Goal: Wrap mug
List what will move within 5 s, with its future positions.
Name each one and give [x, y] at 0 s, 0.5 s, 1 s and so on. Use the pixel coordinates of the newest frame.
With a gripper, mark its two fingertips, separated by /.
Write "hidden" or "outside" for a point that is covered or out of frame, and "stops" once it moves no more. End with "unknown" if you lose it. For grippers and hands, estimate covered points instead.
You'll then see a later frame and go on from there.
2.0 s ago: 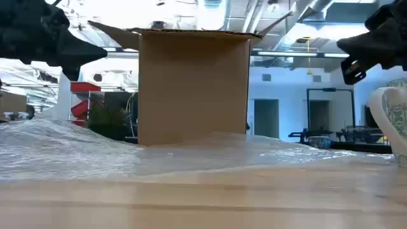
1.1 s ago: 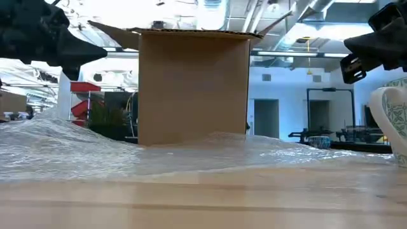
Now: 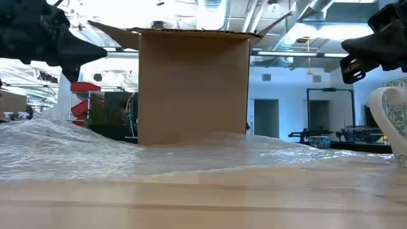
clear bubble wrap sheet: [159, 155] [159, 155] [159, 155] [159, 155] [159, 155] [159, 155] [159, 157] [143, 146] [130, 137] [126, 133] [137, 140]
left gripper: [107, 53]/[104, 55] [107, 53]/[104, 55] [106, 52]/[102, 54] [80, 67]/[80, 67] [54, 82]/[57, 80] outside outside outside outside outside outside
right gripper: [342, 44]/[344, 47] [341, 45]/[343, 48] [342, 42]/[344, 45] [361, 43]/[360, 43] [380, 44]/[375, 41] [403, 81]/[375, 88] [398, 83]/[373, 88] [352, 60]/[340, 60] [315, 80]/[309, 78] [297, 147]/[290, 146] [297, 135]/[293, 134]

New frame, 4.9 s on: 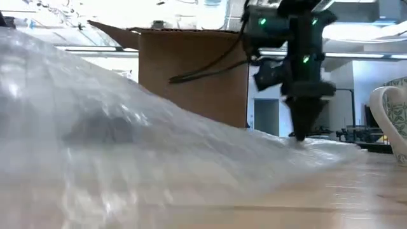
green patterned mug: [403, 123] [403, 123] [403, 123] [403, 123] [403, 123] [403, 123] [403, 123] [403, 123] [403, 123] [403, 123] [393, 101]
clear bubble wrap sheet: [134, 141] [153, 134] [156, 140] [213, 148] [197, 156] [217, 133] [194, 169] stops
left gripper: outside outside outside [34, 95]/[41, 92] [37, 141]/[43, 137] outside outside outside outside outside outside
right gripper: [301, 141]/[298, 140] [278, 110]/[274, 108] [291, 146]/[286, 144] [293, 128]/[288, 127] [271, 151]/[266, 148] [275, 150]/[269, 147] [258, 129]/[249, 126] [263, 73]/[257, 69] outside outside [406, 71]/[399, 64]

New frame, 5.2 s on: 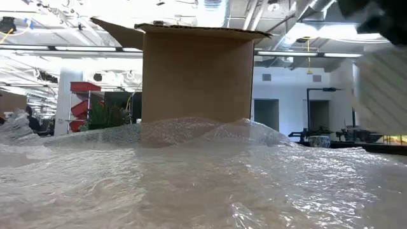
green patterned mug: [388, 90] [296, 97] [269, 117] [267, 117] [267, 117] [267, 117] [267, 117] [273, 91] [281, 109] [279, 113] [275, 114]
left gripper: outside outside outside outside [123, 29]/[126, 25] [126, 36]/[129, 32] [131, 48]/[135, 44] stops
right gripper: [406, 71]/[399, 64] [316, 90]/[312, 83] [293, 96]/[283, 92] [320, 69]/[300, 72] [336, 76]/[314, 81] [315, 84]/[296, 85] [284, 78]/[272, 76] [284, 85]/[280, 78] [294, 106]/[289, 98] [311, 100]/[308, 94] [331, 88]/[328, 84]

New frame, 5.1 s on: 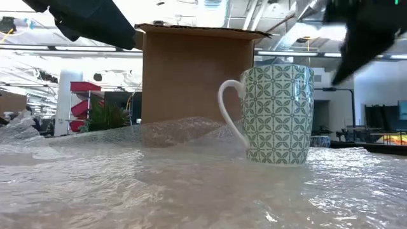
clear bubble wrap sheet: [194, 169] [194, 169] [194, 169] [197, 168] [203, 165] [215, 154] [226, 143] [231, 139] [228, 145] [229, 149] [229, 152]
left gripper: [131, 50]/[135, 45] [133, 51]/[138, 46] [137, 53]/[142, 48] [135, 53]/[140, 48] [138, 52]/[142, 46] [143, 48]/[148, 39] [147, 44]/[153, 32] [150, 41]/[156, 27] outside outside outside
right gripper: [335, 85]/[333, 82] [335, 131]/[331, 129] [312, 146]/[306, 144] [309, 149]/[304, 146] [316, 123]/[311, 121] [302, 81]/[298, 78] [289, 38]/[284, 35] [277, 32]/[271, 28] [268, 81]/[260, 76] outside [279, 62]/[272, 61]

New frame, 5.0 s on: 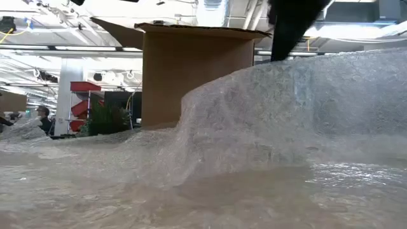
green patterned mug: [276, 114] [276, 114] [276, 114] [279, 115] [283, 115] [284, 114] [287, 114] [286, 114] [285, 114] [284, 114] [281, 114]
clear bubble wrap sheet: [229, 152] [232, 146] [233, 145] [233, 145] [234, 145] [234, 145] [234, 145] [234, 145] [234, 145] [232, 147] [231, 147]
right gripper: [279, 62]/[272, 61] [280, 98]/[273, 95] [280, 76]/[274, 74] [278, 89]/[272, 86] [283, 75]/[276, 73] [291, 78]/[284, 75] [295, 103]/[289, 101] outside [376, 55]/[369, 52] [321, 69]/[314, 67] [292, 77]/[286, 75]

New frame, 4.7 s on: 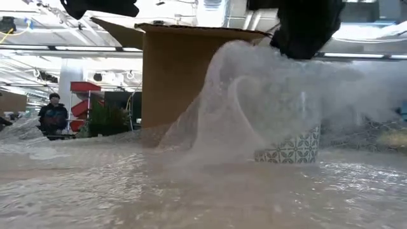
green patterned mug: [283, 114] [280, 114] [282, 114] [290, 113] [288, 113] [290, 114] [293, 114] [294, 114] [296, 115] [299, 115] [300, 115]
left gripper: [135, 17]/[139, 11] [135, 17]/[139, 10] [135, 17]/[139, 11] [135, 17]/[139, 11] [135, 17]/[139, 11] [135, 17]/[139, 11] [134, 17]/[138, 11] [134, 17]/[137, 10] [133, 17]/[137, 11] [133, 18]/[137, 11] [147, 63]/[151, 57]
right gripper: [296, 76]/[290, 73] [290, 78]/[284, 76] [261, 46]/[255, 44] [294, 111]/[287, 108] [273, 61]/[267, 59] [277, 56]/[271, 53] [288, 61]/[282, 58] [268, 50]/[263, 47] [289, 51]/[284, 49] [309, 53]/[304, 51] [312, 87]/[306, 85]

